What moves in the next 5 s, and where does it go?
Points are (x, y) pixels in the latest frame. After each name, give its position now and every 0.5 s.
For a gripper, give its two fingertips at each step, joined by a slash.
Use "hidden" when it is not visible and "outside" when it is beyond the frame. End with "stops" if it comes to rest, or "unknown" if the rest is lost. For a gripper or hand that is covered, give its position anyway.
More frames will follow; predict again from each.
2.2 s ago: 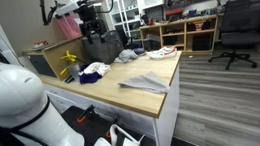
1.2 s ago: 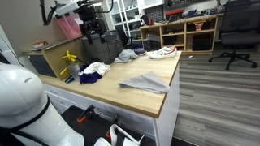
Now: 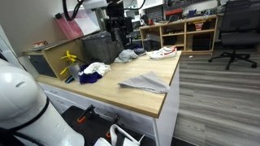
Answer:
gripper: (128, 43)/(115, 41) (143, 55)/(131, 52) (155, 57)/(142, 55) (164, 63)/(151, 60) (163, 65)/(150, 61) (163, 78)/(150, 72) (171, 85)/(157, 78) (172, 92)/(159, 84) (170, 94)/(159, 85) (171, 95)/(160, 86) (166, 94)/(162, 91)

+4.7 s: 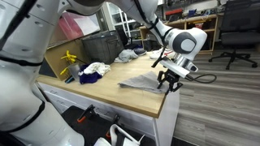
gripper: (167, 95)/(159, 89) (166, 91)/(165, 90) (171, 90)/(164, 86) (170, 91)/(164, 88) (178, 93)/(169, 90) (179, 94)/(165, 87) (173, 92)/(168, 89) (173, 85)/(172, 85) (162, 76)/(161, 76) (147, 59)/(146, 59) (133, 62)/(133, 62)

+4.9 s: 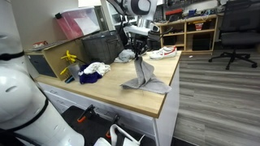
gripper: (137, 60)/(136, 60) (125, 67)/(125, 67) (116, 65)/(116, 65) (117, 60)/(117, 59) (123, 58)/(123, 57) (126, 59)/(124, 57) (132, 59)/(127, 53) (146, 60)/(137, 55) (150, 69)/(139, 65) (154, 69)/(142, 66) (152, 72)/(141, 68)

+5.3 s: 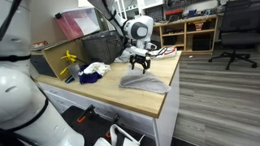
grey cloth: (143, 81) (143, 81) (143, 81) (143, 81) (141, 81) (133, 83) (126, 84) stops
gripper: (144, 73)/(134, 70) (133, 78)/(124, 75) (129, 81)/(126, 80) (128, 84)/(128, 83) (128, 84)/(127, 83) (118, 84)/(118, 84) (109, 86)/(109, 86) (110, 87)/(106, 86) (115, 81)/(105, 80) (124, 77)/(112, 76) (133, 82)/(127, 81)

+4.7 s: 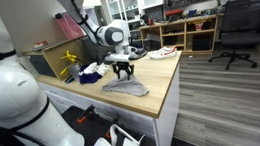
gripper: (129, 79)/(119, 78) (135, 83)/(133, 82) (139, 88)/(139, 87) (141, 90)/(141, 90) (146, 92)/(146, 92) (146, 94)/(145, 93) (139, 89)/(130, 88) (126, 85)/(114, 86) (117, 86)/(105, 88) (115, 87)/(104, 89) (112, 90)/(107, 91)

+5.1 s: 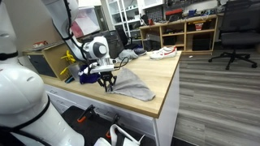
grey cloth: (130, 86) (130, 86) (130, 86) (130, 86) (130, 86) (131, 84) (131, 82) (131, 80) (132, 80) stops
gripper: (112, 90)/(107, 91) (110, 90)/(109, 90) (111, 84)/(110, 84) (119, 75)/(118, 75) (128, 70)/(127, 70) (135, 65)/(134, 65) (141, 59)/(140, 59) (146, 56)/(145, 56) (157, 58)/(156, 58) (161, 58)/(158, 58) (152, 61)/(144, 61)

